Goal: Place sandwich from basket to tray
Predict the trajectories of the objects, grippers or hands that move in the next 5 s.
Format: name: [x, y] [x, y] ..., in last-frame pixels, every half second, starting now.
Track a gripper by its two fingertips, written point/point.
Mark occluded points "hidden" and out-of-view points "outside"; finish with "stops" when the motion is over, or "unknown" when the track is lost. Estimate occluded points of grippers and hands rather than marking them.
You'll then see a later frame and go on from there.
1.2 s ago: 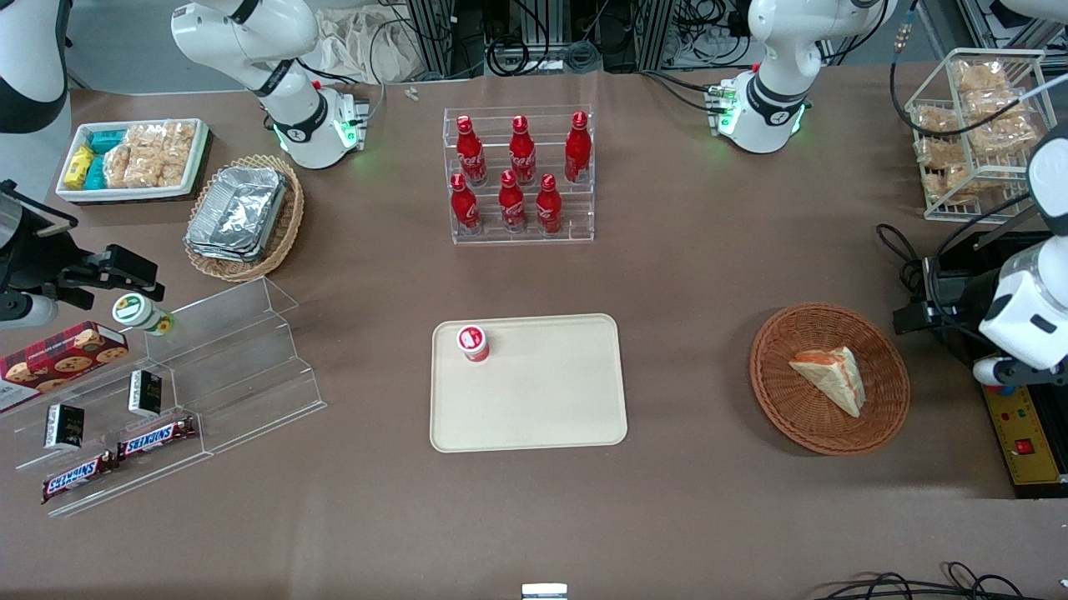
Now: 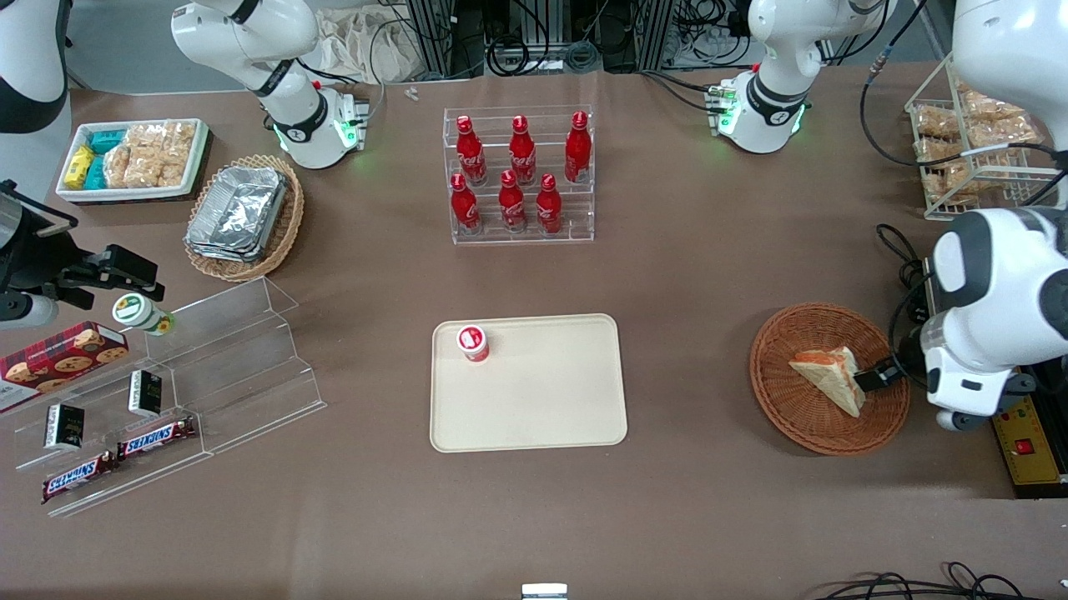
triangular sandwich: [833, 377] [833, 377] [833, 377] [832, 377] [843, 377] [872, 359] [800, 352] hidden hidden hidden hidden
gripper: [863, 382]/[907, 355] [839, 388]/[874, 358] [830, 390]/[862, 358] [823, 391]/[842, 366] [832, 387]/[841, 375] [879, 362]/[886, 354] [812, 341]/[822, 334] [673, 353]/[684, 350] [616, 361]/[626, 360] [594, 353]/[603, 353] [584, 354]/[609, 353]

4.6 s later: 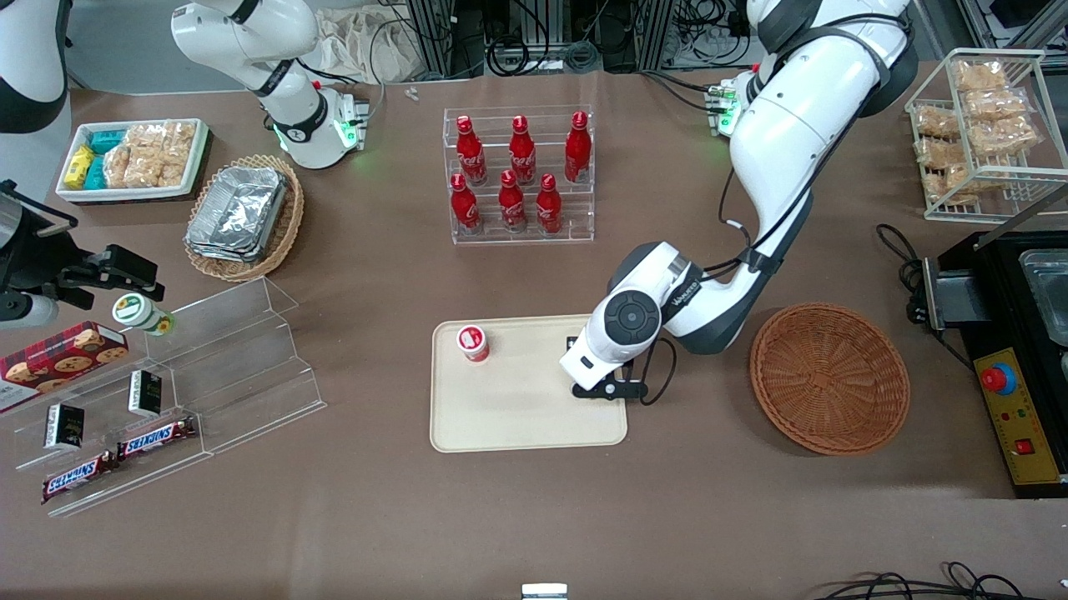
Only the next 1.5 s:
gripper: [594, 354]/[602, 354] [581, 354]/[612, 353] [581, 376]/[627, 368] [710, 392]/[763, 372]

